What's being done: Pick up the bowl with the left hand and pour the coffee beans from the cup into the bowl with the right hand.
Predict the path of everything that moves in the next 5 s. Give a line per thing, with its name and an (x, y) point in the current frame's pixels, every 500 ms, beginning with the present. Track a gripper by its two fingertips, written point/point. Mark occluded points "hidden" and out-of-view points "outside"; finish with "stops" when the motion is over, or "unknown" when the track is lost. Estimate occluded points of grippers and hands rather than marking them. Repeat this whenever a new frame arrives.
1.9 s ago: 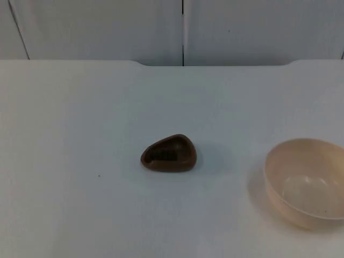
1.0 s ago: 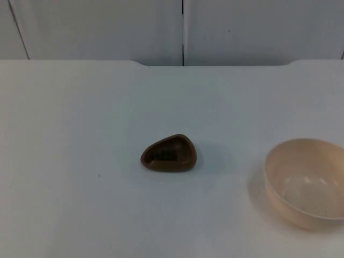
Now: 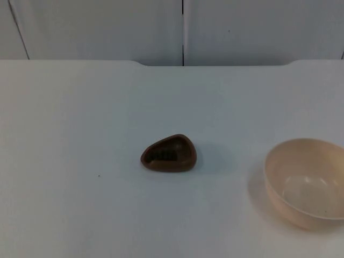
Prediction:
robot's left gripper: outside outside outside outside outside/(21, 27) outside/(39, 46) (68, 90)/(129, 79) (178, 142)/(249, 144) (242, 164)/(317, 159) (215, 182)/(277, 176) (225, 177)/(283, 169)

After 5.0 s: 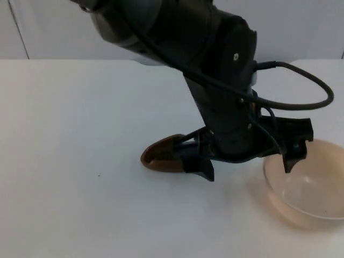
beige bowl: (311, 184) (311, 184) (311, 184) (308, 182) (295, 170) (288, 153) (268, 171) (199, 163) (146, 164) (119, 184) (118, 190)
robot's left gripper: (225, 177)/(283, 169) (224, 183)/(277, 176) (223, 187)/(274, 181) (234, 186)/(262, 183) (252, 168)/(253, 168) (236, 151)/(237, 151) (217, 159)/(217, 159) (149, 160)/(150, 160) (80, 167)/(81, 167) (67, 174)/(68, 173) (68, 185)/(68, 185)

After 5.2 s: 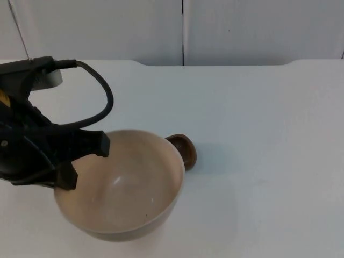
beige bowl: (119, 185) (120, 182) (121, 181) (123, 180) (123, 180) (123, 180) (123, 180) (123, 179) (124, 178) stops
robot's left gripper: (69, 181)/(70, 181) (70, 179)/(71, 179) (71, 179)/(72, 179) (73, 179)/(74, 179) (73, 179)/(74, 179) (73, 179)/(74, 179) (73, 179)/(74, 179) (73, 179)/(74, 179) (74, 177)/(75, 177) stops
robot's right gripper: outside outside outside outside outside (270, 65)/(321, 61) (200, 81)/(249, 69) (179, 107)/(224, 95) (171, 112)/(214, 102) (174, 139)/(211, 129) (176, 154)/(208, 143)

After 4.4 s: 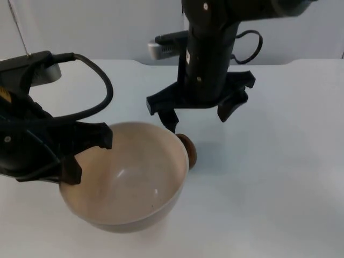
beige bowl: (124, 177) (124, 177) (124, 176) (124, 176) (124, 175) (125, 173) (127, 171) (128, 168) (133, 160) (137, 178) (138, 176)
brown wooden cup: (169, 154) (169, 154) (169, 154) (174, 150) (179, 137) (211, 94) (233, 56) (229, 52) (210, 59) (205, 56) (187, 36)
coffee beans: hidden hidden hidden hidden hidden (209, 85) (218, 58) (213, 56) (193, 65) (187, 66) (169, 53)
robot's left gripper: (74, 177)/(75, 177) (74, 176)/(75, 176) (74, 176)/(75, 176) (74, 176)/(75, 176) (74, 176)/(75, 176) (75, 174)/(76, 174) (77, 172)/(78, 172) (77, 173)/(78, 173) (87, 168)/(87, 168) (89, 179)/(90, 179) (90, 178)/(91, 178)
robot's right gripper: (174, 133)/(212, 123) (176, 151)/(208, 141) (181, 150)/(201, 144) (189, 146)/(193, 144) (191, 138)/(195, 137) (232, 85)/(236, 83) (251, 44)/(255, 42) (242, 44)/(246, 42) (224, 47)/(228, 44) (208, 41)/(212, 37) (189, 5)/outside

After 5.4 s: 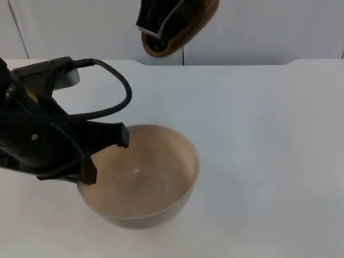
brown wooden cup: (180, 21) (184, 41) (180, 41) hidden hidden hidden (185, 58) (185, 80) (191, 101) (195, 110) (230, 115)
coffee beans: (162, 41) hidden (162, 73) (150, 145) (142, 203) (143, 204) (143, 204) (143, 204) (143, 204) (143, 204) (138, 203)
robot's right gripper: outside (190, 11)/(193, 4) (171, 1)/outside outside outside outside (199, 32)/(203, 25) (198, 57)/(202, 52) (207, 80)/(211, 76) (212, 96)/(217, 94) (252, 104)/(256, 102)

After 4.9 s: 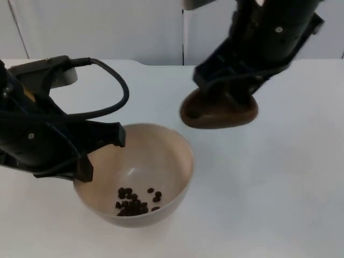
beige bowl: (133, 175) (138, 176) (141, 178) (141, 179) (141, 180) (140, 181) stops
brown wooden cup: (219, 107) (272, 148) (301, 172) (302, 174) (309, 181) (305, 191) (302, 195) (301, 195) (298, 193) (296, 191) (296, 191)
robot's left gripper: (87, 176)/(88, 176) (95, 158)/(96, 157) (99, 182)/(100, 182) (100, 181)/(101, 181) (100, 182)/(100, 182) (99, 183)/(100, 183) (88, 187)/(109, 184) (81, 190)/(114, 186) (79, 183)/(113, 178) (73, 118)/(109, 111) (50, 61)/(89, 54)
robot's right gripper: (235, 96)/(240, 93) (293, 147)/(298, 146) (321, 170)/(326, 169) (317, 168)/(321, 167) (328, 176)/(333, 175) (323, 192)/(328, 191) (321, 193)/(326, 192) (302, 193)/(335, 190) (298, 163)/(334, 160) (324, 84)/outside outside

